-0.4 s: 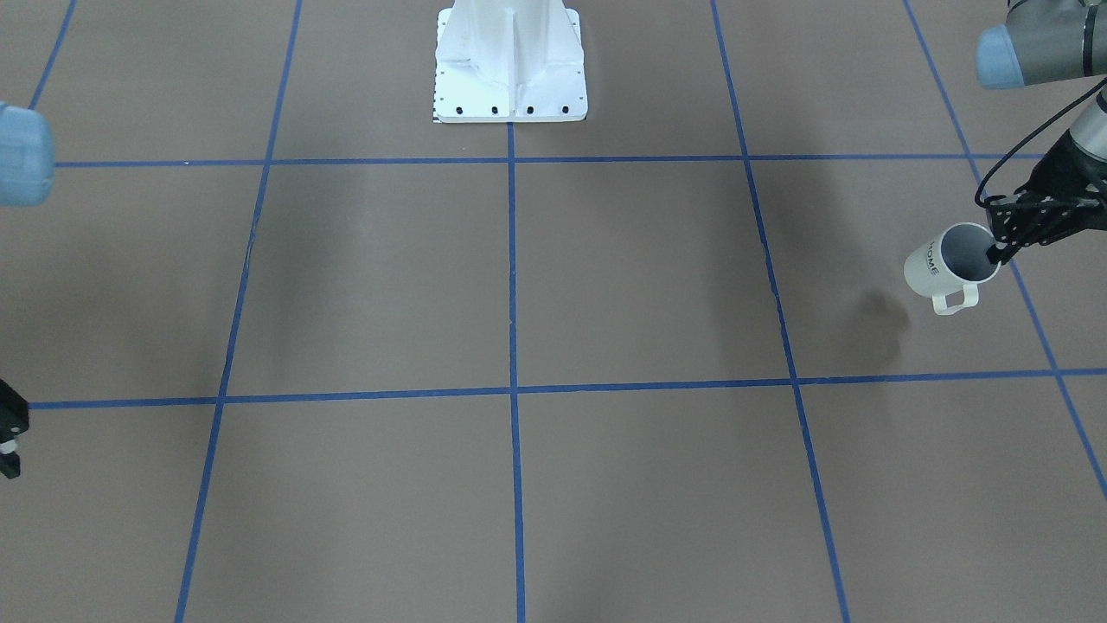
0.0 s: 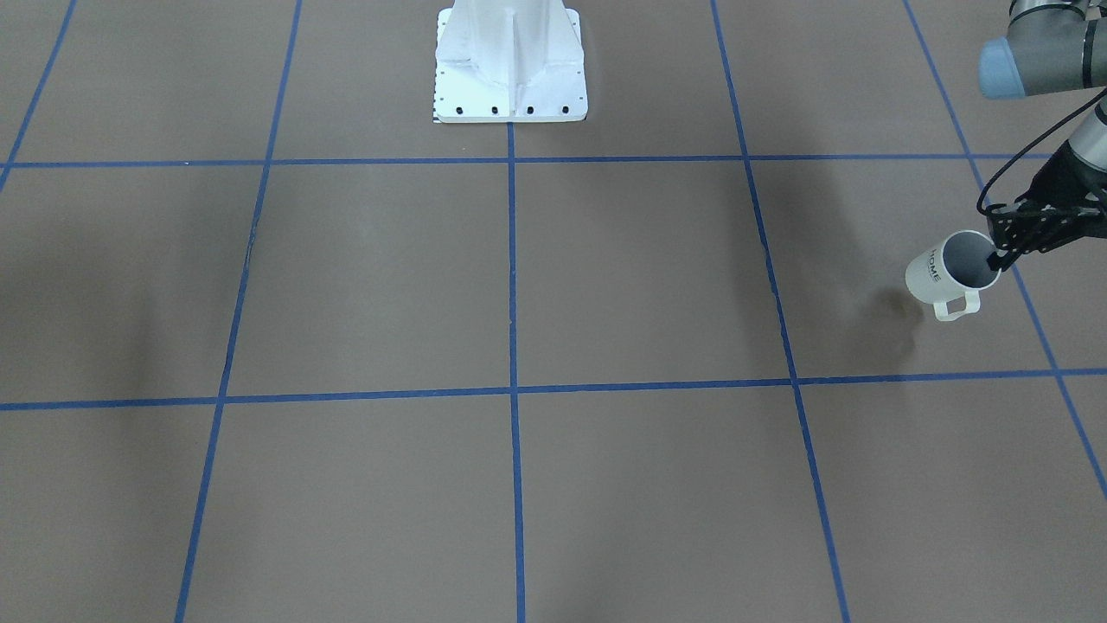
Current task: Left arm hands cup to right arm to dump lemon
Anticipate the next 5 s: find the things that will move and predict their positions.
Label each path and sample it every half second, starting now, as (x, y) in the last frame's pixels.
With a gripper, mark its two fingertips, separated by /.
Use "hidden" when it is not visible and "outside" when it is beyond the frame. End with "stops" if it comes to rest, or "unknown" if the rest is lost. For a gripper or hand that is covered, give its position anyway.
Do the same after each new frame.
white mug: (950, 272) (946, 285) (942, 297) stops
robot's left gripper: (996, 268)/(993, 268) (991, 291)/(986, 290) (1011, 291)/(969, 285) (1079, 276)/(1016, 263) outside outside outside outside stops

